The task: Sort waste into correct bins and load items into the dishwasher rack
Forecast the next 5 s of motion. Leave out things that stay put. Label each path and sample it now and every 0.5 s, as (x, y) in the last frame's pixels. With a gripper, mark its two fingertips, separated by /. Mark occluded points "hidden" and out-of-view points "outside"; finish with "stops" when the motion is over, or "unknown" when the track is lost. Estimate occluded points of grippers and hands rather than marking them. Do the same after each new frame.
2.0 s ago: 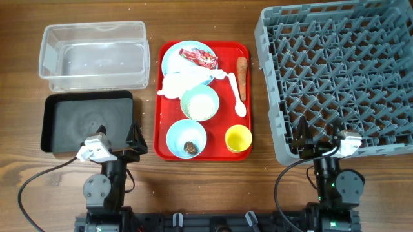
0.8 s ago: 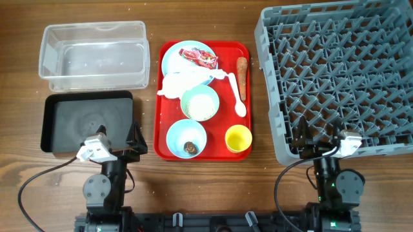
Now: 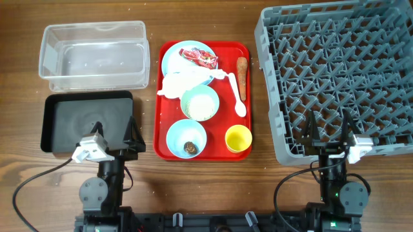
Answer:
large white napkin: (181, 84) (181, 84) (181, 84) (181, 84) (181, 84) (183, 83) (179, 64) (108, 61) (94, 61) stops
robot's left gripper: (101, 122)/(132, 117) (85, 87)/(122, 79) (102, 60)/(137, 51) (137, 27)/(172, 19) (177, 75)/(205, 65) (184, 79)/(195, 74) (187, 50)/(187, 50) (85, 39)/(112, 22) (168, 43)/(198, 40) (185, 70)/(210, 60) (196, 64)/(196, 64)
robot's right gripper: (311, 111)/(345, 113) (312, 80)/(352, 77) (301, 63)/(337, 59) (298, 70)/(332, 68) (297, 73)/(331, 71) (294, 74)/(327, 73) (294, 75)/(326, 75) stops

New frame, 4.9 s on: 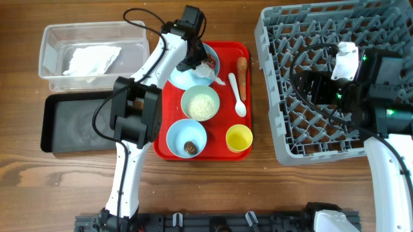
small white napkin: (206, 72) (165, 68) (123, 63) (115, 63) (115, 63) (115, 63) (115, 63) (115, 63) (115, 63) (115, 63) hidden
red wrapper: (203, 60) (155, 53) (108, 45) (95, 41) stops
green bowl: (200, 103) (200, 103) (200, 103) (200, 103) (200, 103) (200, 98) (138, 97) (86, 112) (84, 99) (82, 100) (155, 68)
white rice: (201, 106) (201, 106) (201, 106) (201, 106) (201, 108) (201, 103) (136, 102) (82, 133) (87, 129) stops
robot's left gripper: (196, 64)/(196, 64) (126, 15)/(126, 15) (80, 50)/(102, 29) (136, 54)/(167, 43) (209, 93)/(232, 97) (219, 105)/(219, 105) (157, 85)/(157, 85) (84, 102)/(84, 102) (73, 89)/(73, 89) (69, 91)/(69, 91) (191, 67)/(191, 67)

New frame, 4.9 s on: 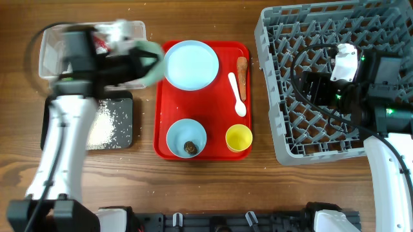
green bowl: (146, 63) (191, 89) (218, 105) stops
blue bowl: (187, 139) (187, 139) (187, 139) (186, 137) (178, 124) (112, 101) (97, 97) (100, 92) (172, 113) (179, 122) (179, 122)
brown food lump: (190, 148) (190, 148) (190, 148) (189, 147) (179, 135) (109, 103) (91, 114) (90, 121) stops
robot's left gripper: (155, 57)/(155, 57) (223, 103)/(228, 104) (197, 115)/(217, 121) (202, 137)/(210, 139) (205, 129)/(205, 129) (122, 84)/(122, 84) (95, 85)/(95, 85) (100, 82)/(100, 82) (191, 117)/(191, 117) (189, 119)/(205, 124) (205, 52)/(235, 61)

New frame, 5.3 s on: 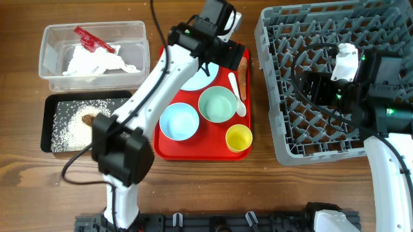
carrot: (242, 78) (241, 78) (237, 72) (177, 74) (99, 96) (84, 132) stops
yellow cup: (238, 139) (238, 139) (238, 139) (238, 139) (238, 139) (238, 139) (238, 139) (238, 139) (239, 141) (234, 118) (226, 76)
robot's left gripper: (213, 46)/(239, 57) (230, 63)/(247, 74) (236, 71)/(242, 75) (189, 41)/(194, 41) (80, 101)/(86, 98) (81, 136)/(84, 132) (66, 98)/(88, 76) (196, 101)/(219, 107) (227, 135)/(230, 137) (223, 109)/(223, 109) (210, 60)/(210, 60)
robot's right gripper: (293, 79)/(325, 80) (293, 80)/(325, 81) (294, 83)/(327, 85) (295, 82)/(328, 84) (295, 81)/(328, 83) (295, 83)/(327, 85) (295, 80)/(327, 83) (295, 80)/(327, 83) (295, 80)/(327, 83) (283, 77)/(311, 77) (244, 76)/(249, 56)

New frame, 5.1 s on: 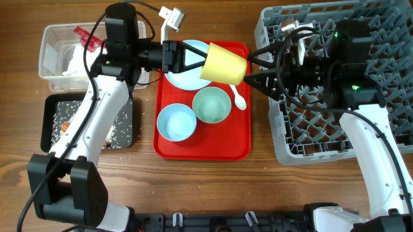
green bowl: (212, 105) (212, 105) (212, 105) (212, 105) (212, 105) (212, 105) (212, 105) (212, 105) (227, 92) hidden (321, 34)
yellow cup: (223, 64) (223, 60) (254, 64) (303, 99) (306, 137) (303, 139) stops
robot's left gripper: (211, 60)/(211, 60) (211, 60)/(211, 60) (211, 58)/(211, 59) (175, 72)/(187, 67) (163, 74)/(178, 69) (160, 78)/(180, 72) (157, 79)/(180, 73) stops
robot's right gripper: (245, 79)/(248, 57) (226, 83)/(229, 65) (249, 65)/(255, 56) (308, 120)/(330, 127) (294, 124)/(325, 133) (238, 65)/(265, 64) (225, 88)/(246, 88) (227, 104)/(237, 105) (243, 103)/(243, 103) (333, 47)/(333, 47) (334, 23)/(334, 23)

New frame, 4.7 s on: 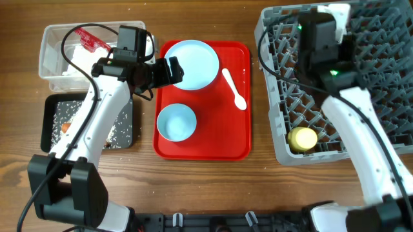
green bowl: hidden (321, 34) (321, 28) (310, 34) (294, 49) stops
blue bowl: (176, 122) (176, 122) (176, 122) (176, 122) (177, 122) (178, 120) (180, 117) hidden (338, 64) (327, 72) (312, 89)
robot's left gripper: (155, 80)/(183, 73) (155, 80)/(183, 73) (155, 80)/(183, 73) (155, 79)/(183, 72) (153, 79)/(180, 71) (130, 73)/(156, 60) stops
robot's right gripper: (343, 39)/(343, 39) (326, 22)/(326, 22) (326, 12)/(326, 12) (306, 22)/(309, 18) (274, 20)/(295, 2) (180, 109)/(195, 108) (198, 119)/(198, 119) (345, 71)/(346, 71) (343, 58)/(343, 57) (324, 66)/(325, 65) (229, 72)/(256, 52)

